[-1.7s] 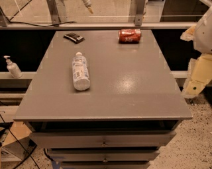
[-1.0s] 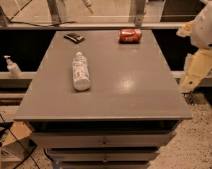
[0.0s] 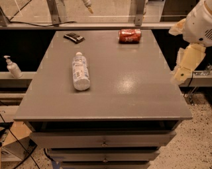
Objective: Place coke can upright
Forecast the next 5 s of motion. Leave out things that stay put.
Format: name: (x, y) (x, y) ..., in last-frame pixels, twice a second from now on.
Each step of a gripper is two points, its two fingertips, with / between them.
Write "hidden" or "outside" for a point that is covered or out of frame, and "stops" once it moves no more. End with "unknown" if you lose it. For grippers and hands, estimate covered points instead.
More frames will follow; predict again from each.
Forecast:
robot gripper with yellow fingers: (175, 83)/(170, 32) (159, 76)/(153, 31) (149, 71)/(144, 29) (143, 65)/(139, 25) (143, 56)/(141, 19) (145, 50)/(144, 16) (140, 50)/(139, 19) (133, 50)/(133, 23) (129, 51)/(130, 25) (128, 51)/(129, 27) (130, 52)/(131, 29)

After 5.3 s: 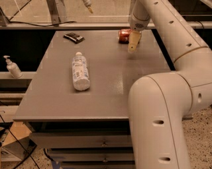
red coke can: (130, 36) (130, 36) (130, 36) (130, 36) (130, 36) (130, 36) (128, 43) (129, 40) (131, 38) (137, 31) (143, 23)
robot gripper with yellow fingers: (131, 53)/(132, 30) (131, 53)/(132, 30) (131, 53)/(132, 31) (130, 54)/(131, 31) (128, 55)/(129, 32) (128, 55)/(129, 33) (127, 50)/(128, 39) (129, 48)/(129, 37) (130, 46)/(131, 35) (135, 39)/(135, 27) (140, 32)/(140, 19)

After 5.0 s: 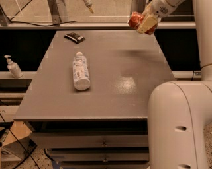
red coke can: (143, 23) (140, 23) (137, 23) (136, 23) (139, 23) (139, 27) (141, 31) (143, 34) (142, 37) (142, 40) (142, 44)
robot gripper with yellow fingers: (140, 32)/(140, 19) (136, 31)/(137, 19) (133, 31)/(135, 18) (131, 31)/(134, 18) (134, 31)/(137, 18) (135, 35)/(137, 22) (137, 38)/(139, 26) (138, 41)/(140, 29) (137, 43)/(139, 32) (137, 46)/(139, 36) (137, 49)/(139, 39)

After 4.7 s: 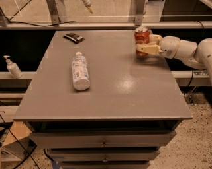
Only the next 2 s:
red coke can: (142, 42) (142, 45) (142, 45) (143, 45) (146, 45)
robot gripper with yellow fingers: (137, 48)/(139, 37) (136, 50)/(139, 40) (136, 51)/(139, 41) (136, 51)/(140, 39) (136, 52)/(143, 32)

